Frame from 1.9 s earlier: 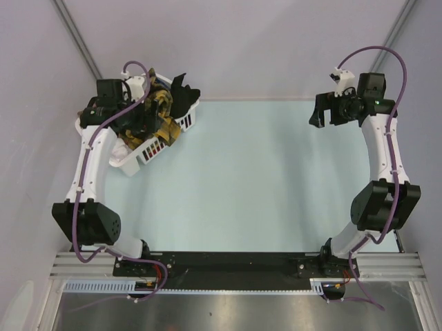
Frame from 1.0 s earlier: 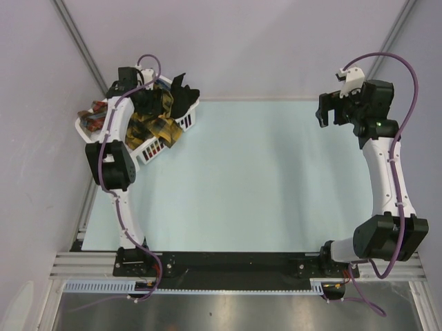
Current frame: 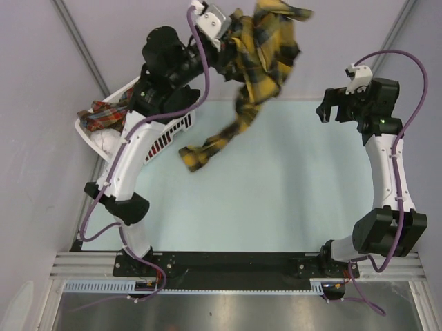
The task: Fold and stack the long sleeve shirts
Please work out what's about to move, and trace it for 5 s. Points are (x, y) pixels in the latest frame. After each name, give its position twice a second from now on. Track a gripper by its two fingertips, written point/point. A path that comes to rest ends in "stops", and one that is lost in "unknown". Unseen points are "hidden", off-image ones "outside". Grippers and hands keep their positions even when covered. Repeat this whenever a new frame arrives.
yellow plaid long sleeve shirt: (254, 72) (267, 143) (259, 166) (257, 172) (261, 168) (267, 171) (256, 154) (244, 142) (242, 146) (255, 139) (269, 148)
robot's left gripper: (240, 36)/(241, 37) (251, 98)/(258, 113) (196, 152)/(209, 165) (179, 152)/(195, 162) (198, 153)/(212, 163) (224, 161)/(231, 165) (223, 94)/(223, 94) (258, 75)/(258, 75) (267, 107)/(267, 107) (202, 102)/(214, 118) (200, 151)/(212, 163)
robot's right gripper: (318, 110)/(341, 106) (340, 118)/(362, 118) (283, 151)/(298, 140) (240, 152)/(243, 147) (269, 128)/(269, 128) (301, 148)/(301, 148) (288, 165)/(304, 156) (279, 91)/(297, 74) (254, 120)/(263, 97) (291, 99)/(291, 99) (333, 134)/(333, 134)

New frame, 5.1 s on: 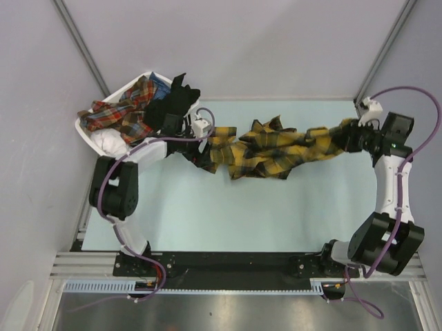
yellow plaid long sleeve shirt: (271, 150) (271, 161) (271, 161) (271, 161) (266, 168) (268, 171) (284, 158) (275, 160) (269, 163) (271, 163) (273, 166)
robot's left gripper: (200, 152)/(212, 163) (207, 162)/(209, 165) (203, 171)/(205, 177) (191, 155)/(197, 169) (216, 138)/(223, 152) (228, 192)/(228, 197) (229, 103)/(229, 103) (206, 180)/(210, 199) (224, 155)/(228, 173) (211, 168)/(211, 168) (179, 198)/(181, 208)
robot's right gripper: (333, 139)/(333, 139) (328, 155)/(347, 146) (263, 144)/(272, 132) (266, 149)/(266, 149) (275, 188)/(275, 188) (281, 199)/(281, 199) (292, 116)/(292, 116) (304, 184)/(304, 184) (303, 178)/(303, 178) (301, 165)/(301, 165) (304, 163)/(304, 163)

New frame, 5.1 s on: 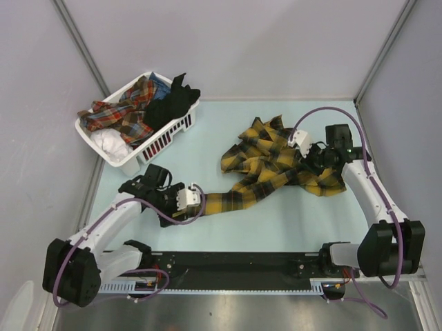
yellow plaid long sleeve shirt: (274, 167) (269, 169) (268, 166) (272, 159) (276, 153) (277, 150) (280, 147) (301, 152) (304, 144) (309, 129) (313, 115)
robot's left gripper: (177, 203)/(179, 223) (209, 183)/(212, 199) (205, 181)/(205, 181) (196, 135)/(196, 135) (188, 96)/(188, 96) (189, 91)/(189, 91) (206, 95)/(206, 95) (255, 138)/(259, 155) (222, 146)/(233, 156) (227, 148)/(238, 155) (235, 146)/(247, 157)
robot's right gripper: (303, 167)/(303, 167) (302, 172)/(302, 171) (301, 168)/(301, 167) (297, 158)/(308, 141) (272, 155)/(279, 136) (267, 140)/(272, 128) (278, 118)/(278, 118) (318, 109)/(318, 109) (319, 104)/(319, 104) (328, 78)/(328, 78) (326, 48)/(326, 48)

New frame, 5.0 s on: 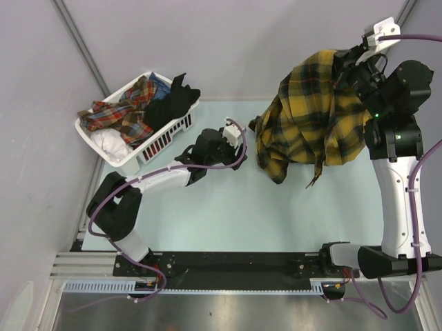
yellow plaid long sleeve shirt: (313, 115) (308, 110) (303, 113) (301, 117) (300, 117) (300, 117) (300, 116) (299, 114) (297, 119) (287, 99) (287, 93)
robot's left gripper: (235, 147)/(247, 157) (244, 138)/(256, 147) (233, 128)/(240, 132) (238, 118)/(247, 125) (241, 112)/(250, 120) (244, 117)/(251, 124) (228, 122)/(232, 125) (229, 125)/(229, 125) (209, 81)/(209, 81) (197, 46)/(197, 46) (189, 35)/(189, 35)
robot's right gripper: (326, 51)/(326, 51) (321, 31)/(321, 31) (323, 36)/(323, 36) (322, 40)/(322, 40) (322, 41)/(322, 41) (322, 41)/(322, 41) (327, 38)/(327, 38) (326, 37)/(326, 37) (363, 53)/(363, 53) (387, 43)/(387, 43) (407, 23)/(407, 23)

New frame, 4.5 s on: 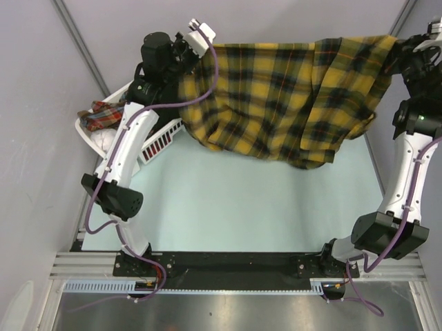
yellow plaid long sleeve shirt: (287, 98) (287, 93) (287, 87) (276, 121) (268, 180) (266, 186) (266, 179) stops
robot's left gripper: (196, 45)/(196, 45) (189, 35)/(189, 35) (126, 10)/(126, 10) outside (205, 102)/(205, 102) (225, 106)/(225, 106) (218, 103)/(222, 111) (211, 99)/(221, 116) (212, 104)/(221, 121) (206, 115)/(216, 130) (197, 110)/(209, 120)
robot's right gripper: (390, 39)/(390, 39) (409, 23)/(409, 23) outside outside (366, 102)/(366, 102) (338, 113)/(338, 113) (326, 108)/(342, 99) (346, 110)/(368, 101) (323, 149)/(338, 152) (316, 174)/(328, 179) (320, 173)/(320, 173)

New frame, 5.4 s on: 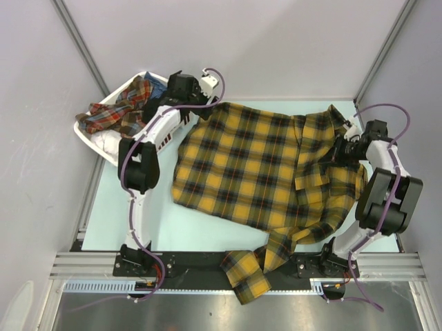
robot's left gripper: (198, 101)/(212, 112) (192, 82)/(209, 97) (194, 100)/(209, 113) (195, 104)/(209, 118) (194, 107)/(208, 121) (192, 108)/(206, 122) (200, 134)/(207, 151) (191, 180)/(192, 197) (194, 170)/(196, 187) (197, 164)/(199, 181) (198, 156)/(201, 174)
robot's right gripper: (319, 162)/(319, 162) (329, 65)/(329, 65) (311, 80)/(325, 75) (305, 137)/(313, 125) (310, 136)/(310, 136) (317, 74)/(329, 65) (328, 130)/(345, 116) (321, 225)/(326, 209) (347, 183)/(363, 181) (361, 185)/(375, 191) (359, 189)/(369, 193)

